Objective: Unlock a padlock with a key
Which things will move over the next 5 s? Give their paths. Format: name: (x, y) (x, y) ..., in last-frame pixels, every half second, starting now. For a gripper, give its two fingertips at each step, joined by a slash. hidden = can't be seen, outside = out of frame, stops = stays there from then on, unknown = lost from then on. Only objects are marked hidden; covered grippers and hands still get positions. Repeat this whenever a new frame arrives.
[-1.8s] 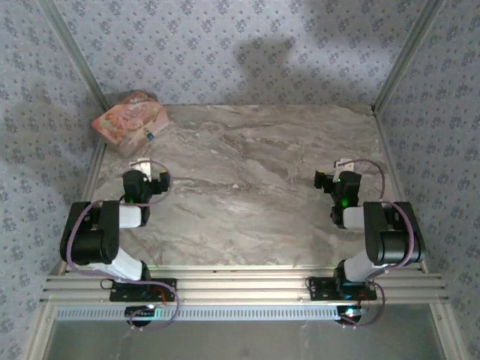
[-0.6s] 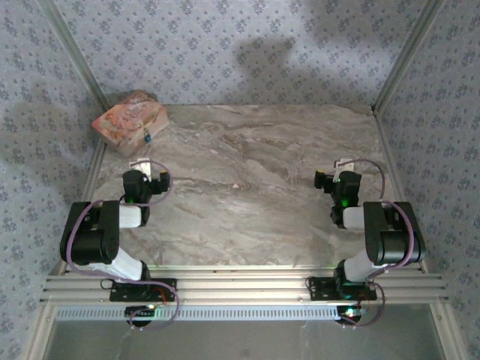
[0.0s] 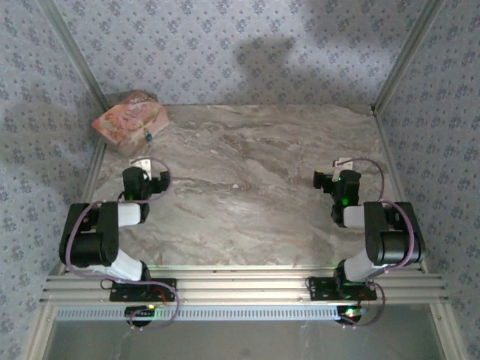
pink illustrated box: (131, 124) (131, 124) (133, 124) (135, 124) (164, 134) (201, 147) (230, 157) (231, 156) (236, 146) (239, 140) (239, 140)
small blue padlock: (148, 137) (148, 137) (149, 136) (151, 135) (180, 145) (209, 165) (231, 182) (233, 179) (237, 169) (240, 163) (240, 163)
small silver key: hidden hidden hidden hidden hidden hidden (235, 187) (236, 185) (240, 176) (241, 170) (240, 170)
robot's left gripper: (137, 173)/(162, 171) (96, 141)/(114, 125) (108, 148)/(119, 132) (117, 145)/(124, 134) (142, 160)/(150, 151) (203, 169)/(216, 166) (187, 173)/(201, 168) (197, 168)/(207, 163) (206, 149)/(214, 144) (190, 159)/(202, 153) (200, 207)/(214, 203)
robot's right gripper: (320, 171)/(346, 171) (321, 139)/(346, 142) (293, 144)/(316, 147) (286, 147)/(309, 149) (281, 152)/(304, 154) (286, 155)/(310, 160) (282, 160)/(304, 166) (250, 150)/(265, 154) (255, 133)/(269, 140) (282, 136)/(299, 143) (248, 185)/(257, 183)

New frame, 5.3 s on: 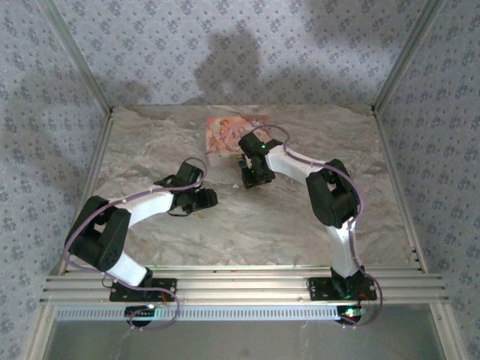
robot's left gripper: (200, 205)/(214, 201) (199, 206)/(213, 202) (194, 201)/(207, 197) (194, 191)/(201, 186) (216, 174)/(222, 170) (224, 179)/(229, 175) (229, 176)/(230, 176) (227, 166)/(227, 166) (226, 162)/(227, 162) (231, 163)/(231, 163) (231, 164)/(231, 164)
robot's right gripper: (248, 184)/(257, 182) (254, 189)/(259, 187) (258, 193)/(258, 193) (245, 190)/(245, 190) (233, 189)/(233, 189) (232, 190)/(232, 190) (233, 189)/(233, 189) (232, 193)/(244, 180) (247, 172)/(255, 165) (233, 179)/(238, 174) (226, 177)/(227, 176)

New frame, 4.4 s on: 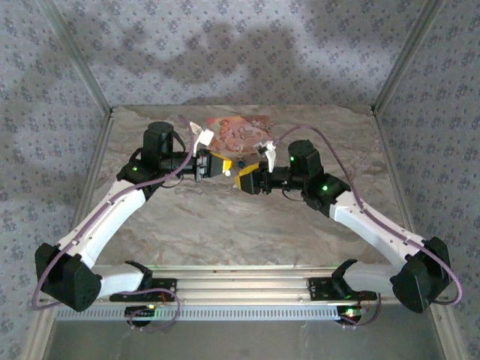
robot's left gripper: (231, 163)/(231, 163) (231, 164)/(231, 164) (229, 160)/(233, 163) (214, 157)/(220, 155) (223, 159)/(228, 156) (227, 167)/(232, 164) (232, 169)/(237, 165) (233, 171)/(238, 166) (232, 173)/(239, 167) (235, 172)/(237, 170) (227, 166)/(228, 166)
robot's right gripper: (234, 180)/(239, 174) (227, 177)/(228, 176) (228, 175)/(228, 175) (235, 179)/(235, 179) (238, 175)/(238, 175) (241, 174)/(241, 174) (239, 178)/(239, 178) (240, 178)/(240, 178) (241, 176)/(241, 176) (241, 176)/(241, 176) (232, 181)/(245, 170)

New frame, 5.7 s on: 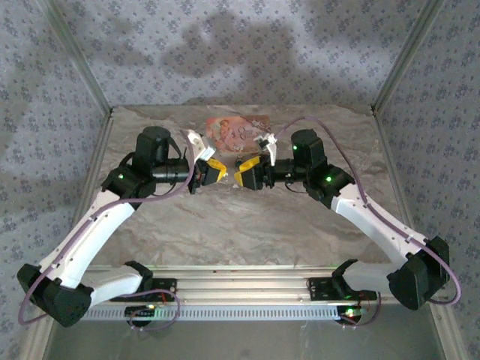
small silver key: (226, 175) hidden hidden (236, 157) (235, 156) (233, 158) (234, 162) (237, 172) (241, 179) (242, 178) (241, 166)
robot's left gripper: (224, 169)/(224, 170) (228, 174)/(228, 174) (226, 161)/(230, 171) (226, 162)/(229, 165) (229, 158)/(231, 161) (231, 160)/(231, 161) (231, 168)/(231, 169) (234, 174)/(234, 174) (238, 180)/(238, 180) (237, 179)/(237, 179) (231, 164)/(238, 168)
robot's right gripper: (235, 176)/(239, 169) (230, 181)/(230, 181) (230, 177)/(230, 177) (236, 164)/(236, 164) (235, 164)/(235, 164) (234, 165)/(234, 165) (235, 169)/(239, 165) (240, 171)/(244, 166) (239, 173)/(241, 171) (239, 172)/(239, 172) (253, 160)/(253, 160)

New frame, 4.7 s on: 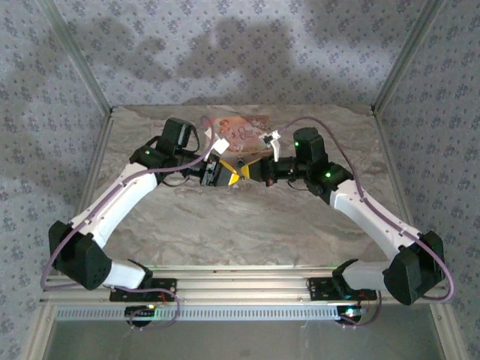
small silver key: (242, 177) (241, 166) hidden hidden hidden hidden hidden hidden (248, 173) (245, 175) (242, 177)
robot's left gripper: (235, 174)/(238, 178) (231, 152)/(239, 155) (237, 143)/(242, 145) (241, 152)/(244, 154) (245, 156)/(247, 158) (245, 154)/(245, 157) (247, 160)/(248, 162) (249, 163)/(249, 163) (246, 169)/(247, 169) (244, 178)/(244, 178) (240, 175)/(240, 175)
robot's right gripper: (242, 170)/(242, 170) (257, 150)/(257, 150) (255, 139)/(255, 139) (244, 144)/(244, 144) (247, 148)/(247, 148) (249, 154)/(249, 154) (250, 155)/(250, 155) (249, 157)/(249, 157) (247, 166)/(248, 165) (244, 172)/(248, 168) (242, 171)/(242, 171)

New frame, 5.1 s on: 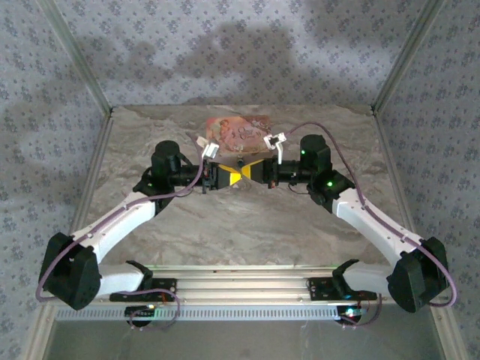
pink illustrated box: (239, 140) (239, 140) (239, 140) (239, 140) (239, 140) (239, 140) (239, 140) (239, 139) (239, 139) (241, 146) (258, 168)
small silver key: (241, 177) (240, 174) (241, 170) (241, 171) (230, 177) (211, 187) (199, 194) (196, 196) (194, 197) (199, 198) (225, 206)
robot's left gripper: (240, 175)/(240, 175) (236, 169)/(238, 172) (240, 172)/(241, 175) (240, 175)/(240, 175) (227, 180)/(227, 180) (202, 190)/(203, 190) (193, 196)/(193, 196) (190, 198)/(191, 198) (190, 200)/(190, 200) (193, 201)/(193, 201) (222, 210)/(222, 210)
robot's right gripper: (242, 170)/(242, 170) (242, 171)/(242, 171) (242, 171)/(242, 171) (242, 171)/(242, 171) (240, 169)/(246, 167) (234, 164)/(247, 164) (232, 162)/(245, 162) (231, 161)/(244, 161) (233, 161)/(241, 161) (241, 167)/(245, 167) (263, 193)/(266, 193)

